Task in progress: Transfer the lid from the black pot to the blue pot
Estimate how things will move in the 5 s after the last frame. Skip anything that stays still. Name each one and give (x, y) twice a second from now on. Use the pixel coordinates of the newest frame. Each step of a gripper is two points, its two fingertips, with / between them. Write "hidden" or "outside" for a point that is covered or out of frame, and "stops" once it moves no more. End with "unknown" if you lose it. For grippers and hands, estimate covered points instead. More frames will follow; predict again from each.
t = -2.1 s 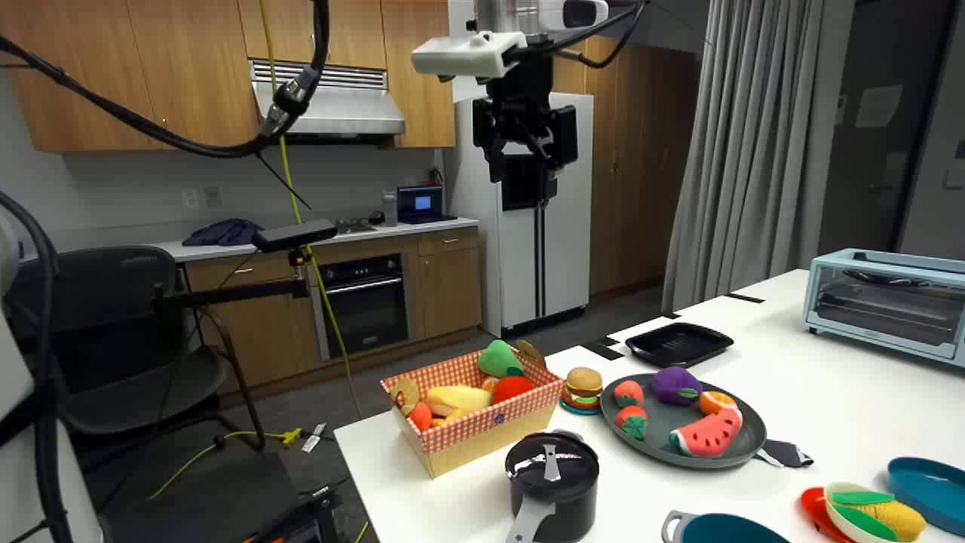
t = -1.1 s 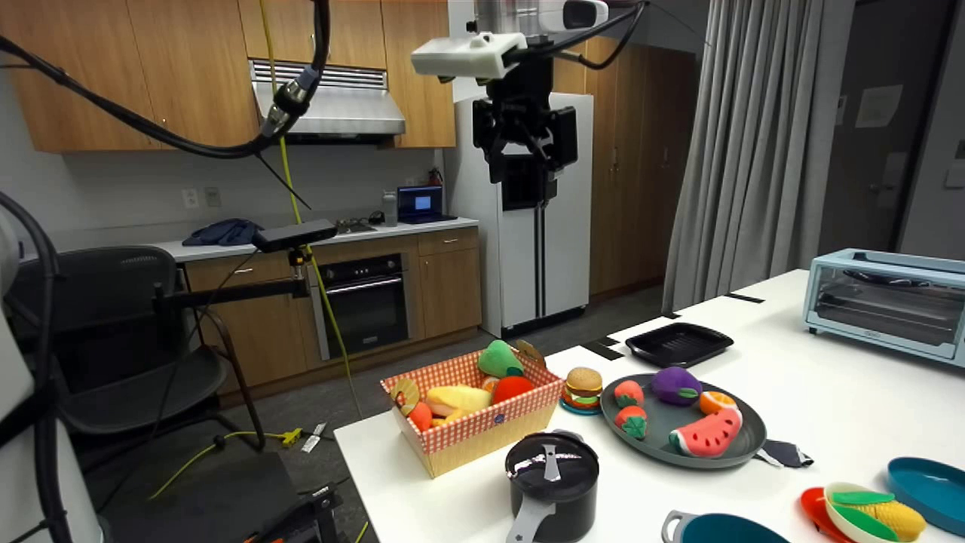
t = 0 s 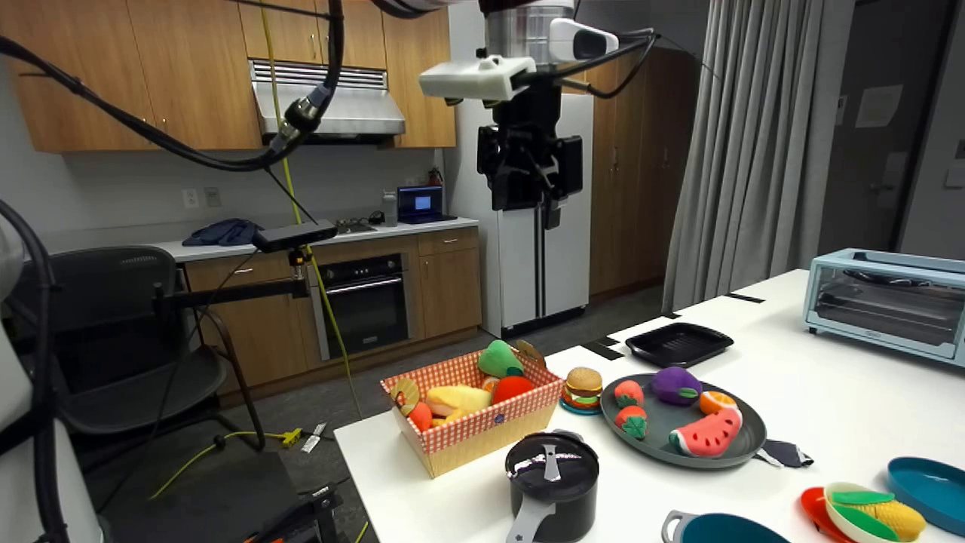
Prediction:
glass lid with grey handle: (552, 463) (552, 463) (552, 463) (552, 463) (552, 463) (552, 463) (552, 463) (551, 464) (553, 465) (558, 457) (564, 433)
gripper: (552, 227)/(503, 211) (555, 276)/(502, 259) (537, 335)/(478, 313) (547, 380)/(477, 356) (565, 409)/(490, 390) (584, 421)/(511, 412) (583, 439)/(513, 433) (580, 460)/(526, 454) (564, 459)/(549, 458) (563, 458)/(552, 457) (570, 445)/(560, 443)

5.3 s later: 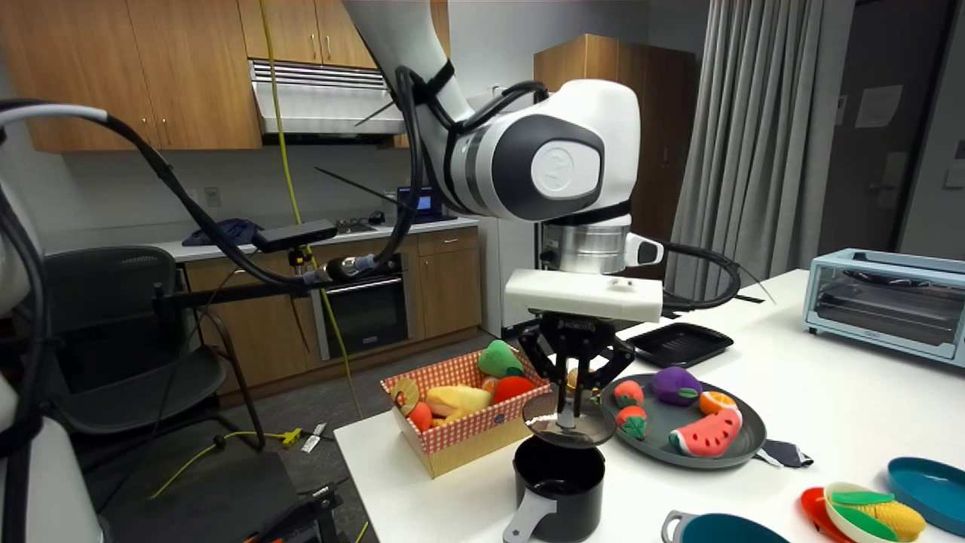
glass lid with grey handle: (568, 418) (620, 386) (692, 409) (716, 454) (740, 499) (745, 528) (733, 535) stops
gripper: (576, 413)/(565, 411) (626, 378)/(615, 376) (706, 403)/(691, 399) (740, 452)/(725, 446) (756, 501)/(741, 494) (765, 537)/(750, 528) outside/(737, 541) outside/(710, 520) outside/(698, 504) (758, 507)/(671, 459) (681, 433)/(610, 400)

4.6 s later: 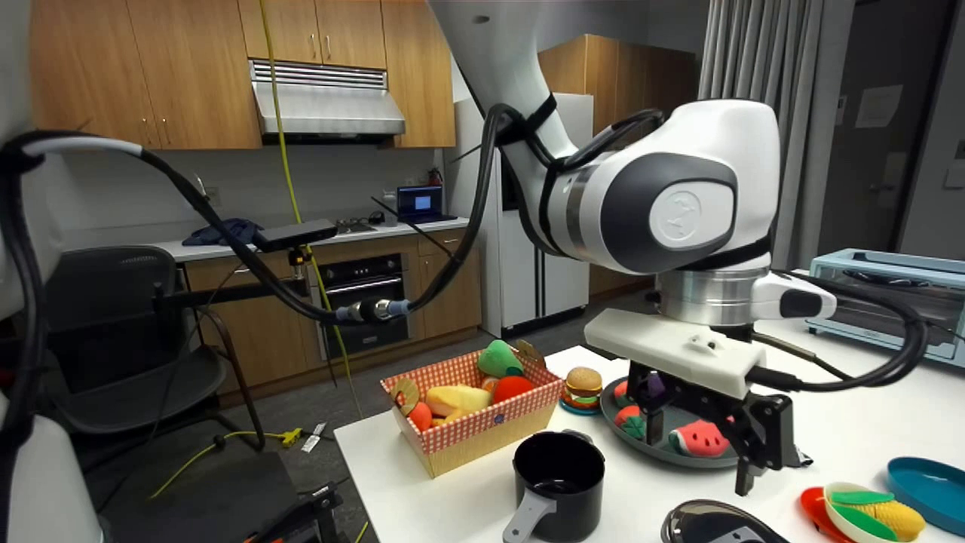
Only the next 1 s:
gripper: (742, 490)/(659, 446) (674, 419)/(604, 388) (666, 347)/(600, 325)

